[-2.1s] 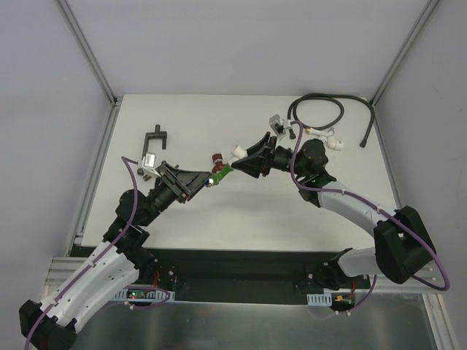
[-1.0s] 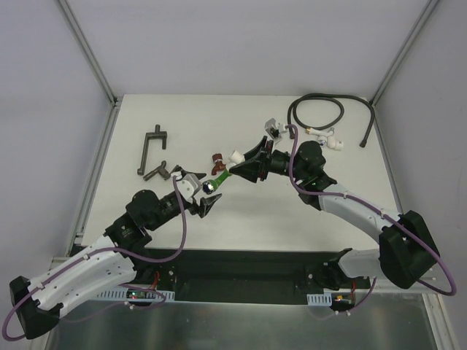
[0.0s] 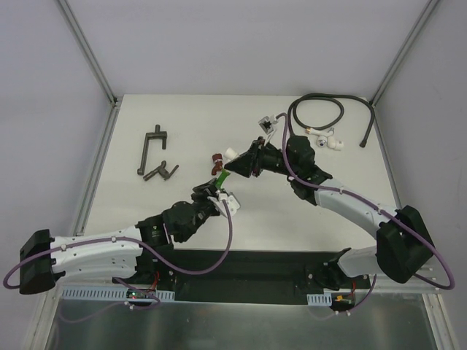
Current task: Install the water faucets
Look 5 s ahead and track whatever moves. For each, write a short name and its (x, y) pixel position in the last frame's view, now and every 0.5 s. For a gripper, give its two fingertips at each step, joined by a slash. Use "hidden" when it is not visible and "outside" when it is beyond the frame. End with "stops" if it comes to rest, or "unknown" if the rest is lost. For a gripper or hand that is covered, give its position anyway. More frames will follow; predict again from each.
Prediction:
green faucet: (220, 182) (219, 182) (216, 186) (217, 193) (227, 201) (229, 203) (224, 195) (217, 186) (218, 182) stops
white elbow pipe fitting: (231, 159) (232, 162) (231, 169) (235, 176) (248, 187) (252, 190) (245, 181) (236, 170) (233, 165) (232, 162) (230, 161)
robot's left gripper: (218, 178)/(224, 187) (220, 176)/(225, 183) (206, 177)/(215, 184) (215, 187)/(222, 194) (229, 198)/(233, 207) (231, 200)/(234, 208) (227, 195)/(231, 204) (218, 181)/(224, 190) (215, 180)/(223, 187) stops
robot's right gripper: (225, 164)/(229, 162) (226, 163)/(231, 162) (239, 152)/(250, 146) (243, 179)/(247, 158) (253, 203)/(251, 174) (252, 206)/(247, 184) (244, 199)/(243, 189) (232, 180)/(234, 173) (230, 174)/(234, 170) stops

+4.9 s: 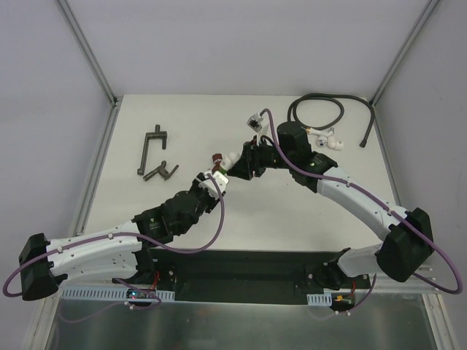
green faucet: (217, 180) (219, 182) (221, 192) (224, 203) (227, 207) (226, 203) (225, 188) hidden (232, 193) (234, 201) (234, 202)
white elbow pipe fitting: (230, 161) (228, 160) (232, 168) (235, 177) (239, 182) (239, 179) (234, 162) (236, 161) (241, 168) (241, 172) (241, 174)
robot's left gripper: (212, 178)/(221, 185) (215, 180)/(223, 187) (211, 183)/(218, 189) (223, 198)/(228, 207) (229, 208)/(232, 217) (228, 201)/(231, 210) (220, 184)/(228, 191) (217, 174)/(234, 187) (206, 169)/(223, 184) (230, 185)/(233, 207) (235, 196)/(234, 212)
robot's right gripper: (228, 172)/(234, 167) (225, 172)/(232, 163) (230, 176)/(239, 160) (239, 183)/(245, 159) (238, 194)/(238, 172) (235, 185)/(234, 178) (228, 166)/(234, 161) (229, 166)/(236, 162) (237, 169)/(242, 165) (236, 178)/(238, 171) (236, 181)/(237, 173)

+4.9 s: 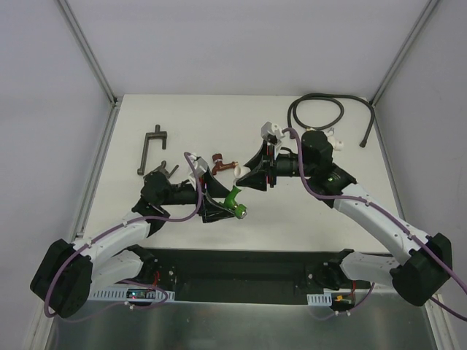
green faucet: (234, 203) (233, 196) (232, 189) (233, 189) (234, 195) (238, 210) (236, 216) (234, 220) (232, 205) (231, 189) (229, 185)
white elbow pipe fitting: (242, 175) (239, 171) (237, 167) (239, 167) (244, 171) (249, 190) (247, 196) (245, 198) (241, 183) (239, 167) (241, 165)
robot's left gripper: (234, 195)/(234, 213) (234, 198)/(235, 201) (230, 188)/(233, 191) (218, 176)/(236, 189) (217, 178)/(230, 197) (230, 192)/(233, 217) (242, 198)/(238, 220) (248, 205)/(244, 220) (241, 194)/(243, 210) (224, 178)/(237, 190) (216, 174)/(219, 176)
robot's right gripper: (236, 181)/(237, 173) (234, 179)/(236, 171) (230, 171)/(236, 165) (236, 168)/(242, 163) (239, 176)/(242, 168) (244, 195)/(243, 185) (243, 204)/(240, 192) (240, 206)/(237, 195) (237, 196)/(237, 185) (232, 174)/(238, 168) (233, 167)/(240, 163)

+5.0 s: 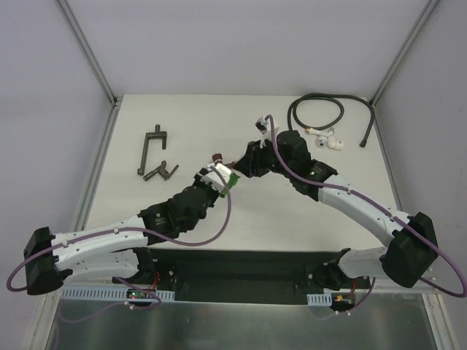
green faucet: (229, 184) (232, 177) (230, 174) (226, 175) (221, 180) (214, 175) (214, 172) (219, 178) (216, 177) (212, 179) (212, 180)
white elbow pipe fitting: (241, 165) (247, 160) (246, 157) (242, 157) (238, 159) (233, 155) (233, 153) (232, 158) (229, 159) (226, 163) (226, 163)
robot's left gripper: (211, 173)/(218, 177) (197, 179)/(215, 181) (212, 188)/(214, 179) (224, 187)/(222, 174) (228, 181)/(224, 169) (214, 169)/(213, 166) (213, 168)/(216, 169) (216, 180)/(222, 186) (213, 177)/(220, 184) (209, 165)/(218, 173) (210, 167)/(221, 178)
robot's right gripper: (235, 165)/(242, 162) (242, 159)/(249, 156) (242, 158)/(248, 155) (236, 157)/(242, 154) (232, 161)/(236, 158) (228, 157)/(231, 153) (226, 154)/(231, 152) (225, 158)/(230, 157) (223, 158)/(228, 157) (220, 162)/(224, 163) (220, 162)/(224, 164)

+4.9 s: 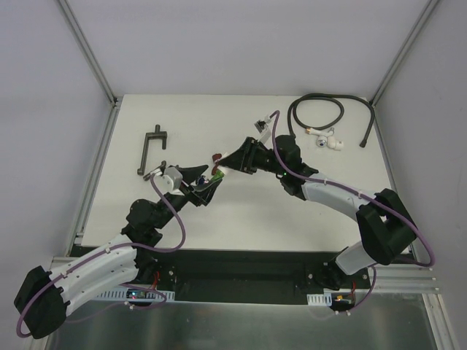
green faucet: (211, 179) (216, 182) (221, 180) (223, 177) (221, 174) (219, 170) (211, 163) (210, 164) (215, 168) (217, 170) (215, 172)
white elbow pipe fitting: (226, 163) (226, 163) (236, 160) (241, 157) (241, 155) (240, 154) (234, 149) (233, 150) (236, 153) (237, 154) (234, 157)
robot's left gripper: (209, 166)/(221, 177) (231, 181)/(238, 191) (216, 173)/(229, 187) (228, 188)/(240, 198) (214, 182)/(229, 187) (203, 173)/(217, 176) (192, 165)/(207, 167) (195, 172)/(204, 169) (198, 184)/(201, 177) (201, 182)/(197, 173) (210, 184)/(205, 173)
robot's right gripper: (220, 162)/(224, 163) (221, 162)/(225, 164) (230, 158)/(234, 160) (236, 156)/(239, 158) (235, 154)/(238, 155) (235, 152)/(237, 153) (228, 148)/(230, 148) (227, 149)/(229, 150) (232, 152)/(234, 153) stops

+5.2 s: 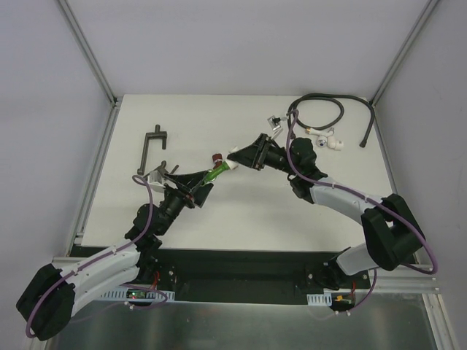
green faucet: (215, 174) (206, 176) (204, 171) (210, 166) (218, 168) (226, 171) (239, 172) (278, 165) (315, 176) (323, 189) (330, 185)
white elbow pipe fitting: (233, 157) (228, 159) (228, 156) (231, 153) (237, 154) (244, 156) (255, 156) (298, 158) (338, 180) (345, 193) (352, 189)
robot's left gripper: (211, 182)/(207, 171) (208, 175)/(204, 168) (203, 169)/(204, 168) (207, 166)/(212, 170) (216, 172)/(221, 179) (222, 179)/(227, 186) (205, 170)/(228, 190) (172, 170)/(200, 178) (165, 179)/(193, 191) (156, 189)/(183, 196) (142, 183)/(170, 184)
robot's right gripper: (228, 156)/(230, 156) (222, 159)/(224, 159) (221, 156)/(223, 156) (224, 154)/(226, 153) (224, 156)/(228, 157) (227, 160)/(232, 161) (244, 148)/(249, 150) (293, 148)/(300, 154) (332, 174)/(338, 183) (340, 186)/(346, 196) (351, 169)/(364, 190)

